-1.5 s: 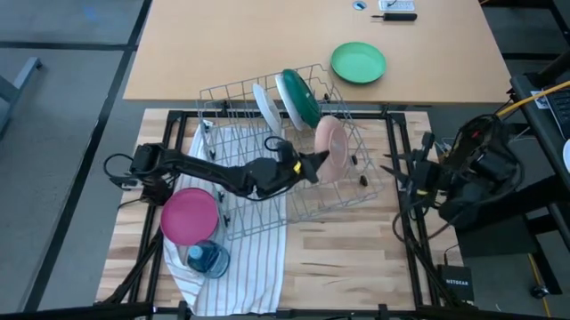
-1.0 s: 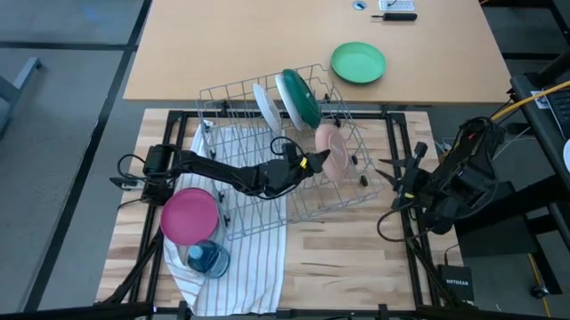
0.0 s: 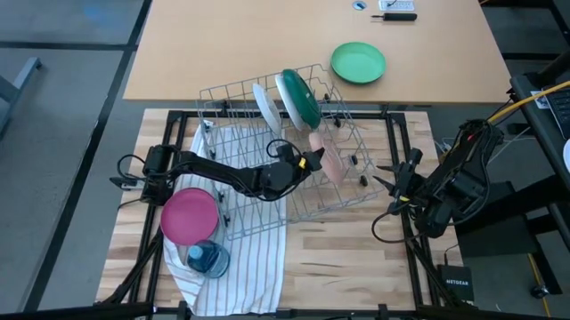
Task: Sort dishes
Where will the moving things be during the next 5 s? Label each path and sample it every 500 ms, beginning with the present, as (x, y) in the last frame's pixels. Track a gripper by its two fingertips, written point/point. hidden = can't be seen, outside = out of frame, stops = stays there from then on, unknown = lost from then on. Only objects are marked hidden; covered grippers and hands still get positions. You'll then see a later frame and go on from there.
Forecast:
robot's left gripper: (323, 149)/(325, 149) (328, 156)/(330, 156) (325, 160)/(331, 161) (330, 175)/(336, 178) (331, 177)/(334, 185) (271, 175)/(271, 186) (194, 163)/(200, 171) (189, 174)/(195, 182) (185, 183)/(190, 191) (186, 179)/(190, 187) (194, 182)/(196, 190)
robot's right gripper: (373, 176)/(376, 168) (373, 176)/(376, 168) (373, 182)/(375, 173) (372, 185)/(375, 177) (370, 191)/(373, 183) (359, 213)/(361, 205) (342, 238)/(344, 230) (337, 246)/(339, 237) stops

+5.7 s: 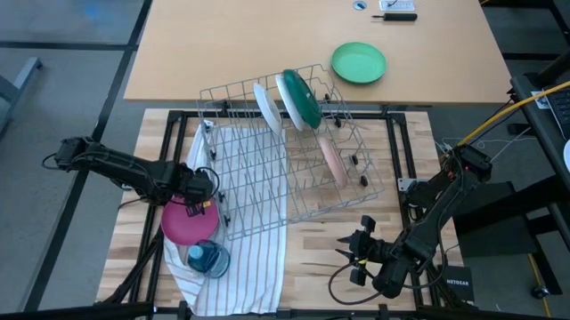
robot's left gripper: (194, 188)/(197, 196) (195, 185)/(199, 192) (194, 185)/(199, 192) (193, 189)/(197, 193) (196, 190)/(196, 190) (189, 182)/(189, 182) (189, 176)/(189, 176) (190, 178)/(192, 181) (191, 175)/(197, 183) (193, 182)/(198, 190) (195, 185)/(195, 185)

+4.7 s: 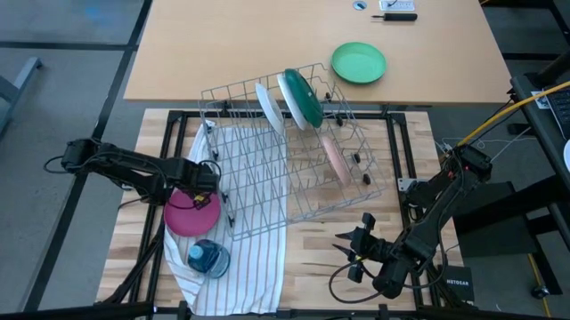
robot's left gripper: (194, 183)/(196, 188) (194, 184)/(194, 184) (188, 179)/(188, 179) (187, 180)/(187, 180) (190, 181)/(190, 181) (179, 211)/(180, 212) (180, 225)/(182, 233) (182, 231)/(184, 239) (188, 226)/(190, 234) (194, 226)/(196, 235) (195, 227)/(197, 236)

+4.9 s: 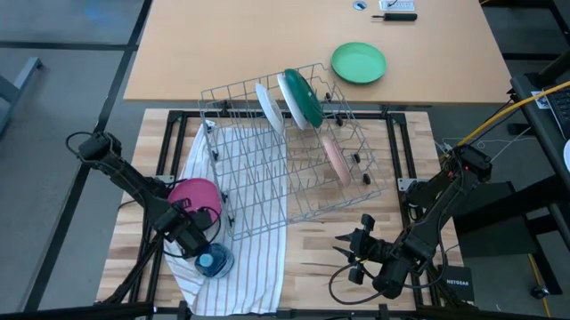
magenta plate: (194, 205) (194, 205) (193, 205) (193, 205) (193, 203) (193, 201) (193, 203) (188, 201) (178, 198) (179, 174) (187, 137)
robot's left gripper: (195, 227)/(197, 236) (195, 228)/(197, 237) (196, 227)/(198, 236) (197, 224)/(199, 233) (197, 223)/(199, 231) (196, 223)/(198, 229) (193, 230)/(193, 230) (189, 228)/(189, 228) (175, 221)/(175, 221) (173, 214)/(173, 214) (190, 173)/(190, 173)
robot's right gripper: (334, 247)/(336, 238) (334, 248)/(336, 239) (334, 249)/(336, 240) (334, 248)/(336, 240) (328, 249)/(331, 240) (300, 252)/(303, 244) (295, 255)/(298, 247) (296, 254)/(298, 247) (296, 254)/(298, 246) (296, 253)/(297, 244) (302, 244)/(303, 236)

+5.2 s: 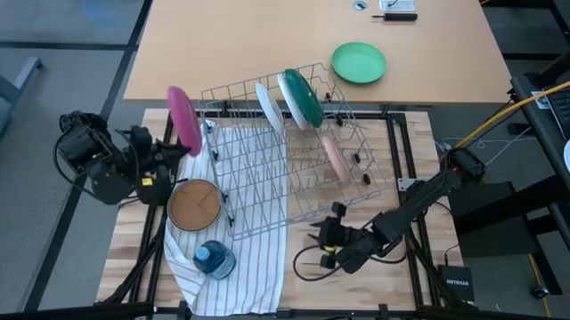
magenta plate: (184, 122) (181, 111) (230, 130) (235, 121) (241, 111) (242, 106) (243, 108) (248, 109) (243, 111) (242, 103) (241, 106)
robot's left gripper: (191, 147)/(191, 147) (193, 133)/(193, 133) (231, 157)/(231, 157) (252, 132)/(252, 132) (252, 123)/(252, 123) (246, 114)/(246, 114) (247, 119)/(247, 119) (249, 120)/(249, 120) (245, 120)/(245, 120) (245, 112)/(245, 112) (245, 115)/(245, 115)
robot's right gripper: (307, 234)/(309, 226) (317, 213)/(320, 205) (317, 195)/(320, 187) (315, 185)/(318, 178) (319, 181)/(322, 173) stops

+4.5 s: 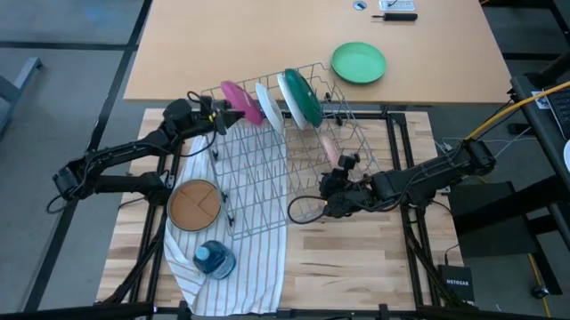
magenta plate: (242, 103) (241, 106) (240, 108) (240, 110) (242, 112) stops
robot's left gripper: (245, 112)/(245, 112) (245, 115)/(245, 115) (241, 114)/(241, 114) (240, 125)/(240, 125) (238, 123)/(239, 124) (233, 120)/(234, 122) (204, 144)/(202, 149) (200, 184)/(198, 187) (193, 206)/(193, 206) (183, 217)/(183, 217) (181, 226)/(181, 226)
robot's right gripper: (320, 181)/(323, 174) (320, 181)/(323, 174) (321, 183)/(323, 176) (321, 183)/(323, 176) (321, 184)/(323, 176) (321, 187)/(323, 179) (320, 199)/(321, 192) (319, 202)/(322, 194) (317, 203)/(320, 195) (312, 203)/(314, 196) (307, 201)/(310, 194)

